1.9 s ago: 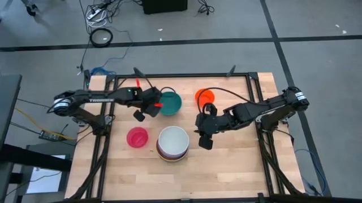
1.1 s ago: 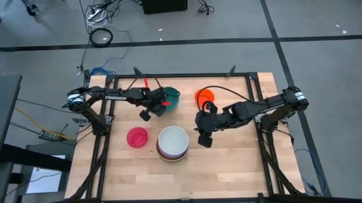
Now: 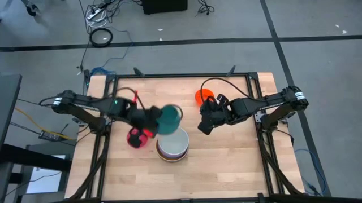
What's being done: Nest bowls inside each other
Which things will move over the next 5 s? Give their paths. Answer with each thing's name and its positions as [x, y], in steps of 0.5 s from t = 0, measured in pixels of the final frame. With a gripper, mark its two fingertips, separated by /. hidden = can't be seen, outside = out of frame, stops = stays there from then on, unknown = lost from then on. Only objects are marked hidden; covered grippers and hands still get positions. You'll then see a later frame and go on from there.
teal bowl: [167, 120] [171, 137] stops
robot's left gripper: [156, 132]/[156, 132] [160, 146]/[159, 148] [160, 145]/[159, 147] [163, 149]/[161, 151] [163, 144]/[160, 149] [165, 141]/[163, 146] [165, 148]/[163, 152] [164, 144]/[161, 149] [151, 121]/[150, 126] [146, 113]/[146, 119] [146, 112]/[146, 118]
robot's right gripper: [203, 113]/[205, 110] [203, 114]/[205, 110] [203, 115]/[205, 111] [203, 116]/[205, 112] [203, 116]/[205, 112] [203, 115]/[205, 111] [203, 115]/[205, 111] [204, 111]/[207, 108] [206, 106]/[209, 103] [198, 106]/[201, 102] [198, 107]/[201, 102]

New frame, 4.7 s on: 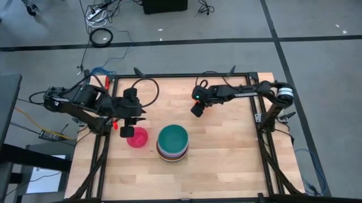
orange bowl: [205, 98] [204, 98] [199, 104] [188, 119] [180, 131] [176, 137] [173, 140] stops
pink bowl: [137, 137] [137, 137] [137, 137] [137, 137] [137, 137] [137, 137] [137, 137] [137, 137] [138, 136] [142, 131] [155, 127]
robot's left gripper: [146, 112]/[145, 118] [145, 111]/[145, 117] [134, 111]/[134, 116] [133, 118]/[134, 123] [136, 121]/[137, 126] [136, 121]/[137, 126] [134, 137]/[134, 142] [136, 144]/[136, 149] [137, 145]/[137, 149] [143, 146]/[143, 146] [154, 132]/[154, 132]
robot's right gripper: [197, 106]/[200, 102] [199, 107]/[201, 104] [198, 106]/[198, 106] [188, 116]/[188, 116] [184, 140]/[184, 140] [183, 144]/[182, 141] [185, 133]/[185, 129] [188, 126]/[189, 122] stops

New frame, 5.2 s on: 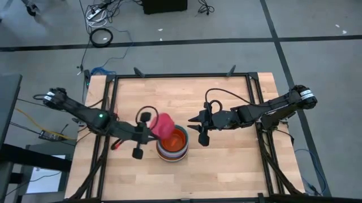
pink bowl: [162, 126] [169, 133] [173, 138] stops
robot's left gripper: [160, 137]/[160, 137] [167, 148]/[167, 148] [170, 146]/[170, 147] [171, 146]/[170, 148] [174, 147]/[173, 148] [149, 114]/[149, 116] [114, 98]/[114, 100] [111, 98]/[111, 99] [119, 106]/[119, 107] [130, 111]/[130, 112] [141, 117]/[141, 118]
robot's right gripper: [188, 126]/[189, 121] [188, 126]/[189, 122] [189, 127]/[190, 122] [189, 129]/[189, 124] [189, 130]/[190, 126] [208, 114]/[205, 109] [246, 102]/[243, 96] [255, 99]/[253, 93] [249, 109]/[248, 104] [234, 117]/[233, 112] [229, 117]/[228, 113]

